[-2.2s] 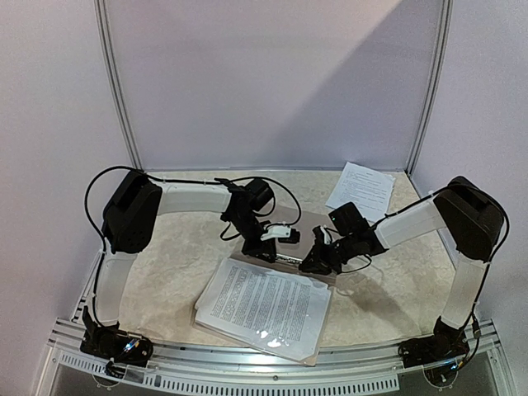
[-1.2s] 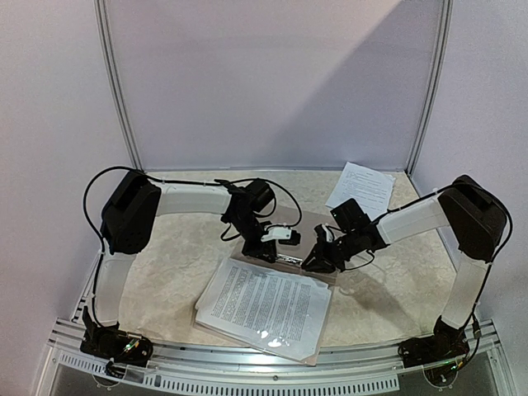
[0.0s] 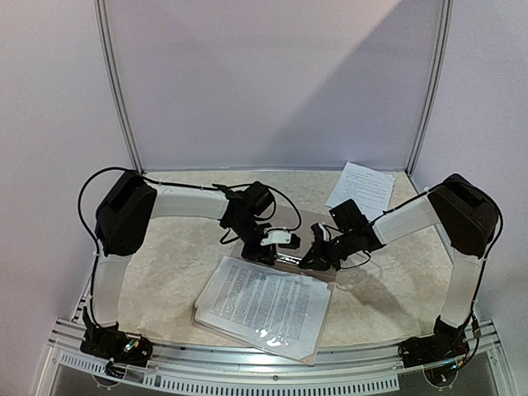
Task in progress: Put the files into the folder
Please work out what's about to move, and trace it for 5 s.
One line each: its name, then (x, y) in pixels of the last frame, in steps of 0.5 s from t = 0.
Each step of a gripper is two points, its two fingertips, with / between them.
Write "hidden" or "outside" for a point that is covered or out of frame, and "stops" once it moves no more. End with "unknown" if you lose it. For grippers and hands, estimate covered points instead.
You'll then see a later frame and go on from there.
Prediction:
brown clip folder with plastic sleeves: (274, 276) (277, 274) (280, 272) (280, 271) (281, 270) stops
robot's left gripper: (273, 257)/(271, 266) (274, 255)/(272, 263) (275, 254)/(272, 263) (275, 254)/(272, 263) (278, 249)/(274, 259) (271, 237)/(271, 242) (283, 244)/(283, 251) (283, 247)/(283, 252) (283, 249)/(282, 253) (281, 249)/(280, 252) (279, 242)/(279, 248)
robot's right gripper: (302, 266)/(302, 266) (301, 260)/(301, 260) (300, 256)/(300, 256) (301, 254)/(301, 255) (301, 254)/(301, 254) (301, 255)/(301, 255) (301, 255)/(301, 255) (300, 255)/(300, 255) (299, 251)/(299, 251) (296, 247)/(296, 247) (292, 244)/(294, 245)

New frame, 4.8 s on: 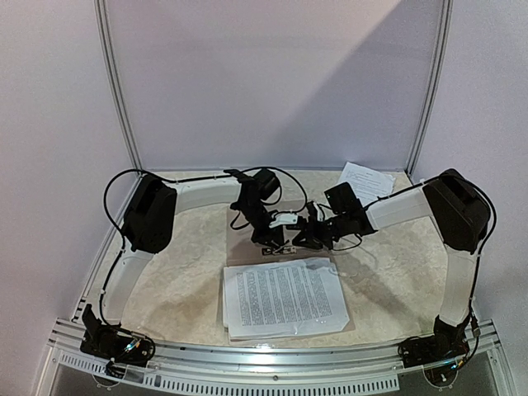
white sheet with printed list: (361, 192) (361, 192) (361, 192) (361, 192) (361, 192) (361, 192) (361, 192) (365, 200) (384, 243) stops
white sheet with short paragraphs: (362, 192) (362, 192) (362, 192) (362, 192) (362, 192) (362, 192) (362, 192) (366, 200) (384, 243) stops
robot's left gripper: (281, 246)/(280, 251) (273, 229)/(274, 238) (239, 201)/(242, 211) (205, 244)/(209, 252) (208, 244)/(212, 251) (206, 229)/(211, 237) (216, 207)/(222, 220) (222, 213)/(227, 227) (236, 219)/(239, 235) (332, 206)/(333, 227) (356, 236)/(354, 257)
robot's right gripper: (293, 243)/(294, 244) (297, 238)/(298, 239) (293, 242)/(293, 242) (269, 238)/(269, 238) (231, 248)/(231, 248) (277, 188)/(292, 192) (366, 196)/(379, 197) (356, 208)/(364, 208) (378, 261)/(388, 260) (417, 239)/(424, 243) (416, 216)/(421, 220)

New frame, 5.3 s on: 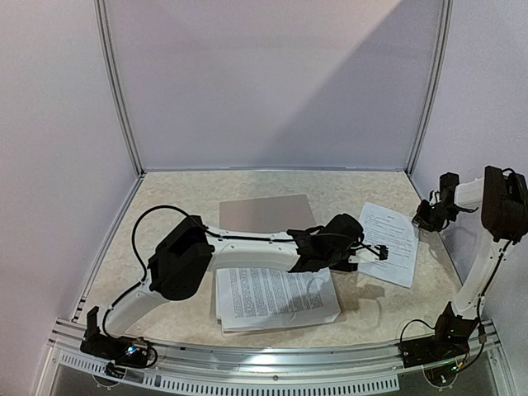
white sheet with printed list: (384, 243) (378, 247) (375, 247) (372, 248) (369, 251) (366, 253) (361, 255) (364, 244) (330, 172) (287, 198) (261, 236)
robot's left gripper: (357, 236)/(356, 257) (357, 238)/(355, 259) (358, 238)/(356, 259) (358, 239)/(356, 260) (358, 239)/(356, 260) (358, 239)/(356, 260) (358, 240)/(355, 261) (357, 243)/(354, 264) (344, 138)/(344, 191) (267, 155)/(261, 215) (234, 194)/(232, 211)
robot's right gripper: (413, 220)/(419, 224) (408, 219)/(413, 223) (407, 218)/(413, 226) (403, 221)/(408, 228) (397, 223)/(400, 231) (393, 226)/(396, 233) (381, 227)/(383, 232) (382, 223)/(382, 223) (353, 138)/(353, 138) (267, 194)/(267, 194) (260, 198)/(260, 198)

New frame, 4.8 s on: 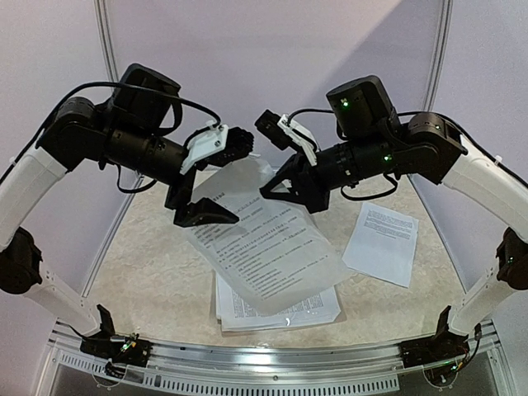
white sheet with printed list: (262, 238) (255, 229) (213, 97) (204, 55) (219, 62) (239, 102) (259, 161) (269, 193) (267, 205) (267, 209) (268, 213)
robot's left gripper: (243, 170)/(237, 220) (235, 205)/(235, 205) (169, 70)/(169, 70) (124, 29)/(124, 29) (134, 34)/(134, 34) (184, 61)/(184, 61) (222, 148)/(222, 148) (237, 186)/(237, 186) (234, 206)/(238, 207) (229, 218)/(229, 218) (231, 222)/(231, 222)
robot's right gripper: (263, 193)/(263, 193) (259, 200)/(262, 193) (306, 189)/(331, 160) (288, 141)/(313, 118) (297, 105)/(306, 92) (299, 111)/(299, 111) (302, 167)/(302, 167) (301, 190)/(301, 190) (302, 203)/(302, 203) (301, 209)/(301, 209) (306, 220)/(306, 220)

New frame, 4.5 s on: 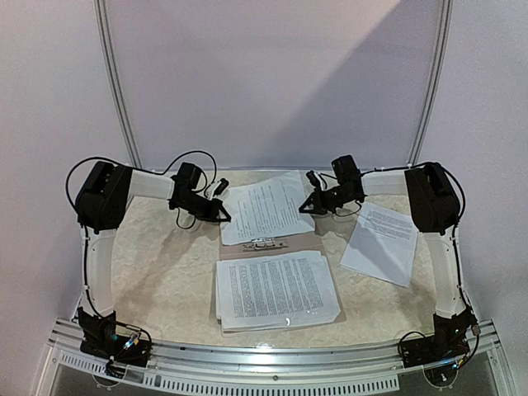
white sheet with printed list: (266, 210) (268, 213) (268, 218) stops
robot's left gripper: (229, 219)/(229, 219) (231, 223)/(231, 223) (228, 223)/(233, 223) (219, 215)/(230, 217) (223, 214)/(231, 216) (220, 213)/(229, 217) (211, 200)/(223, 206) (275, 172)/(287, 196) (345, 230)/(345, 258) (348, 236)/(347, 264) (352, 239)/(348, 267)
robot's right gripper: (302, 210)/(302, 210) (306, 219)/(306, 219) (304, 214)/(311, 217) (308, 213)/(316, 215) (313, 223)/(318, 225) (316, 228)/(317, 228) (320, 219)/(329, 221) (407, 235)/(421, 243) (416, 231)/(423, 237) (410, 230)/(415, 235) (405, 230)/(408, 234)

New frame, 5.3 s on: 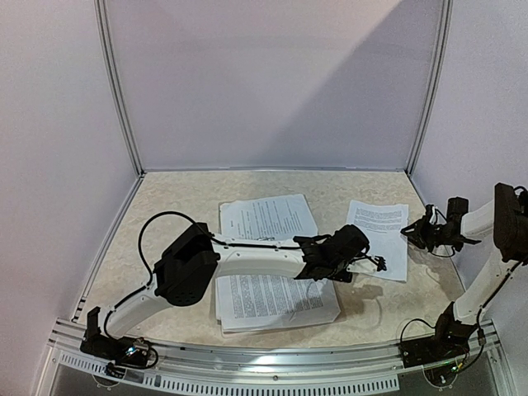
robot's right gripper: (402, 230)/(405, 234) (400, 230)/(402, 234) (399, 234)/(403, 238) (406, 246)/(415, 252) (406, 235)/(409, 238) (405, 232)/(406, 233) (400, 227)/(402, 230) (392, 233)/(396, 236) (389, 234)/(396, 236) (385, 234)/(393, 236) (386, 240)/(396, 240)

